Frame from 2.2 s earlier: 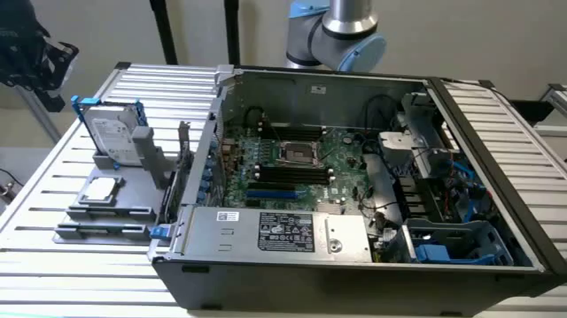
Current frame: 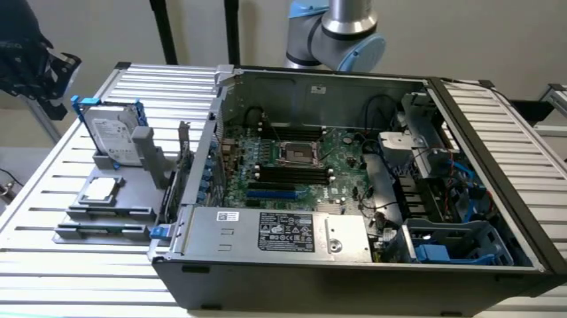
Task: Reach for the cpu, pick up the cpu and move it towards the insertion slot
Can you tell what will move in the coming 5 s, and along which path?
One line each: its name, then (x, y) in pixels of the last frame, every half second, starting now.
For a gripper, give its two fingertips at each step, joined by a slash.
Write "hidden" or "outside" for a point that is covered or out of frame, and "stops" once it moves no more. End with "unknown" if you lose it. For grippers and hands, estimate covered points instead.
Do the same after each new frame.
gripper: (61, 119)/(61, 119) (60, 124)/(60, 124) (61, 125)/(59, 125) (70, 125)/(50, 125) (77, 127)/(44, 126) (82, 130)/(43, 129) (84, 135)/(47, 134) (87, 139)/(50, 138) (89, 144)/(53, 142) (92, 148)/(56, 146) (94, 151)/(59, 150)

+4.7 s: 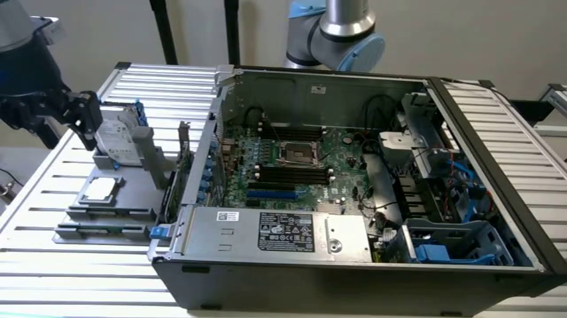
gripper: (93, 149)/(57, 148) (95, 153)/(60, 152) (97, 157)/(63, 156) (99, 161)/(65, 159) (101, 164)/(68, 163) (103, 168)/(70, 166) (105, 171)/(73, 170) (107, 174)/(75, 173) (109, 177)/(77, 176) (111, 181)/(80, 180) (113, 184)/(82, 183)

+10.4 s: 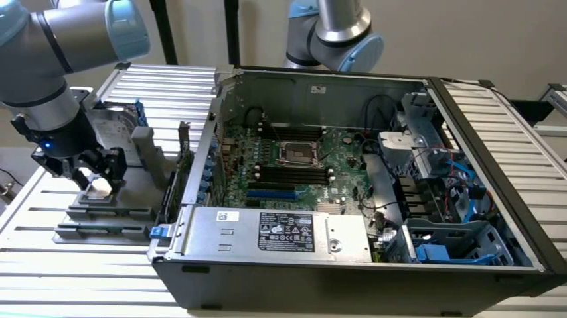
silver CPU chip: (100, 189) (100, 189) (100, 189) (99, 187) (97, 184) (92, 177) (87, 170) (82, 162) (81, 153) (88, 143) (95, 134)
gripper: (117, 189)/(87, 188) (115, 190)/(90, 189) (114, 190)/(91, 189) (114, 190)/(90, 189) (112, 186)/(87, 185) (107, 179)/(82, 178) (102, 171)/(76, 170) (98, 163)/(71, 162) (96, 155)/(69, 154) (105, 145)/(76, 144) (115, 135)/(85, 134)

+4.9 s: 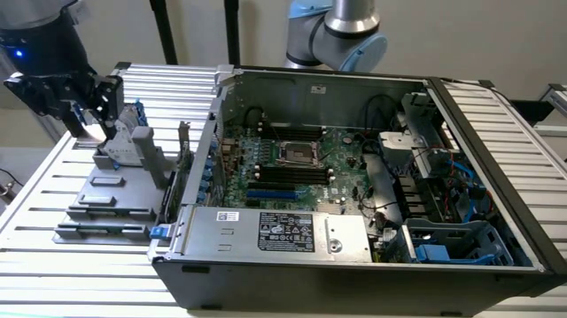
silver CPU chip: (93, 135) (104, 128) (115, 121) (127, 115) (144, 113) (160, 111) (176, 109) (193, 107) (209, 107) (225, 107) (242, 107)
gripper: (113, 137)/(83, 136) (124, 129)/(94, 128) (137, 122)/(106, 121) (151, 116)/(120, 115) (166, 111)/(134, 110) (182, 109)/(149, 108) (198, 109)/(166, 107) (214, 109)/(182, 107) (230, 109)/(199, 107) (247, 109)/(215, 107) (263, 109)/(231, 108)

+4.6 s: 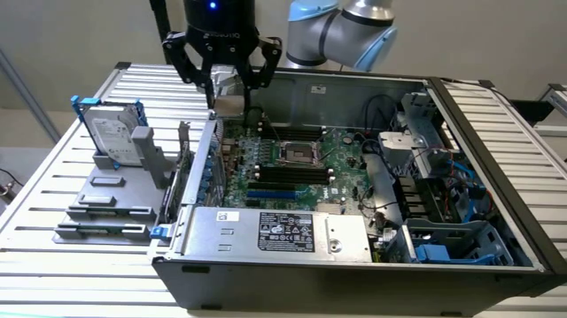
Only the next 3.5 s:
silver CPU chip: (229, 107) (245, 108) (261, 108) (276, 107) (285, 103) (293, 99) (300, 95) (305, 95)
gripper: (250, 109)/(218, 107) (266, 110)/(235, 108) (282, 111)/(251, 109) (296, 110)/(266, 108) (304, 105)/(275, 104) (310, 100)/(282, 99) (317, 97)/(290, 95) (322, 96)/(296, 95)

